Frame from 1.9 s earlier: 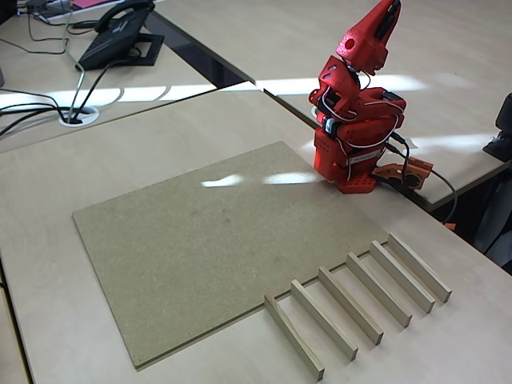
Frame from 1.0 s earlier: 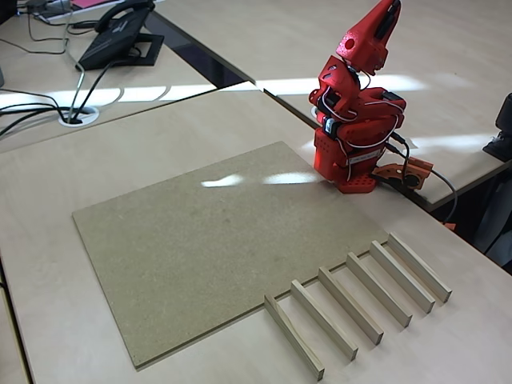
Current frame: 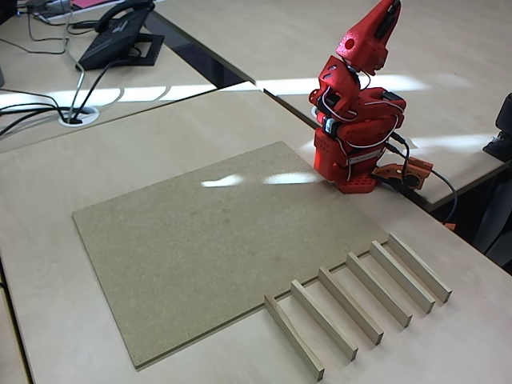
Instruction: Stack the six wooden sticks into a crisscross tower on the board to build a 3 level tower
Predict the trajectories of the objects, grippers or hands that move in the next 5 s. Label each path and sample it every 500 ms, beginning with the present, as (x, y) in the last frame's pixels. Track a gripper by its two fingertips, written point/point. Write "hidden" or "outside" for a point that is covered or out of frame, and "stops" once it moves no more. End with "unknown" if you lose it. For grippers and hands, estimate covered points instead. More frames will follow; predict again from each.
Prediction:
wooden stick: (420, 267) (420, 267) (420, 267) (420, 267) (420, 267) (420, 267) (420, 267) (420, 267) (420, 267) (421, 265) (427, 256)
gripper: outside outside outside outside outside (507, 233)/(490, 239) (461, 249)/(440, 256) (433, 260)/(414, 267) (434, 261)/(420, 267) (432, 266)/(421, 270) (425, 269)/(424, 269)

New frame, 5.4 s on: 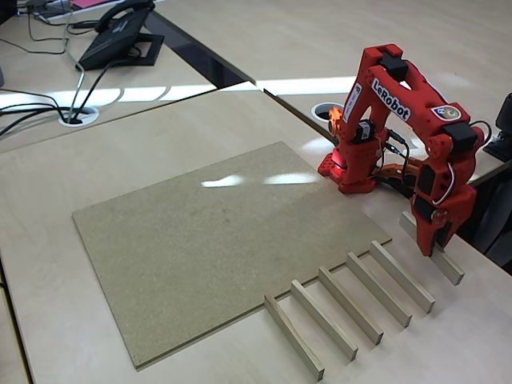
wooden stick: (432, 248) (334, 237) (245, 229) (210, 233) (206, 233) stops
gripper: (435, 253)/(434, 253) (347, 242)/(346, 242) (245, 231)/(245, 232) (214, 234)/(213, 234) (212, 236)/(204, 238) (222, 237)/(192, 246) (230, 223)/(195, 231) (331, 227)/(301, 234) (403, 249)/(384, 257) (415, 259)/(399, 268) (416, 269)/(399, 278)

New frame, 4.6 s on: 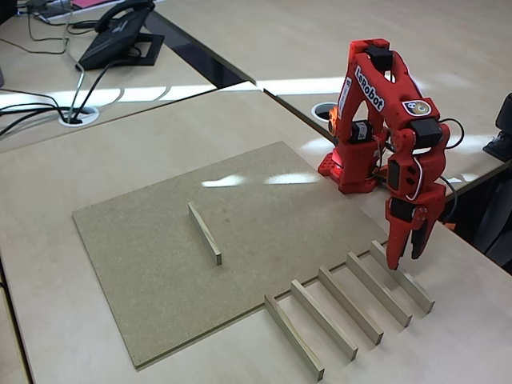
wooden stick: (402, 277) (402, 277) (402, 277) (385, 259) (368, 242) (338, 222) (279, 206) (262, 208) (260, 213) stops
gripper: (414, 260)/(397, 269) (416, 272)/(400, 280) (415, 283)/(406, 287) (408, 282)/(401, 286) (403, 275)/(403, 275) (338, 225)/(337, 225) (282, 207)/(281, 207) (266, 210)/(265, 211) (265, 213)/(265, 214) (267, 218)/(260, 220) (270, 218)/(259, 222)

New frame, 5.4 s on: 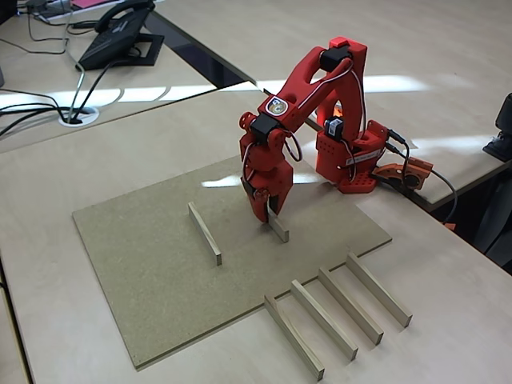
gripper: (274, 216)/(273, 217) (274, 218)/(270, 219) (276, 217)/(258, 225) (290, 200)/(258, 210) (327, 212)/(326, 212) (363, 241)/(363, 241) (388, 272)/(383, 274) (395, 280)/(384, 285) (392, 281)/(377, 288) (386, 287)/(373, 294) (386, 293)/(384, 294)

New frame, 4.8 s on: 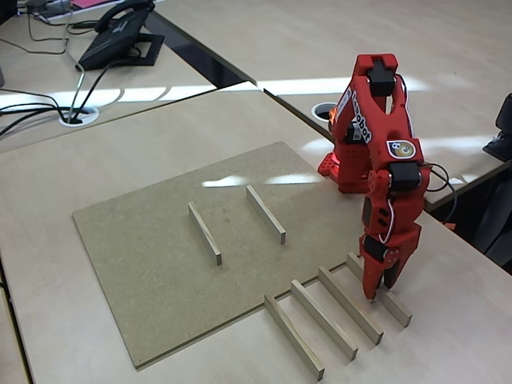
wooden stick: (379, 290) (369, 277) (307, 234) (243, 203) (226, 198) stops
gripper: (385, 291)/(376, 295) (377, 287)/(376, 288) (318, 235)/(317, 235) (238, 208)/(238, 208) (221, 197)/(221, 196) (224, 206)/(223, 206) (223, 207)/(223, 206) (223, 207)/(220, 204) (221, 209)/(214, 200) (219, 207)/(207, 193) (253, 204)/(233, 189)

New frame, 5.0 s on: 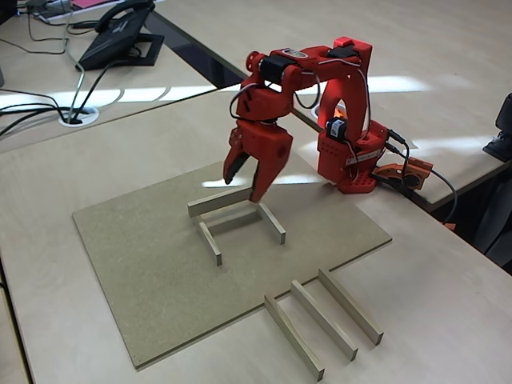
wooden stick: (350, 306) (350, 306) (350, 306) (350, 306) (350, 306) (350, 306) (352, 294) (354, 275) (291, 233) (260, 219) (249, 221)
gripper: (253, 204)/(233, 189) (338, 244)/(323, 241) (355, 270)/(344, 272) (361, 286)/(345, 292) (361, 298)/(345, 304) (357, 304)/(344, 310) (354, 302)/(351, 303) (356, 281)/(355, 281) (307, 231)/(306, 230) (244, 224)/(243, 224) (244, 227)/(244, 226)

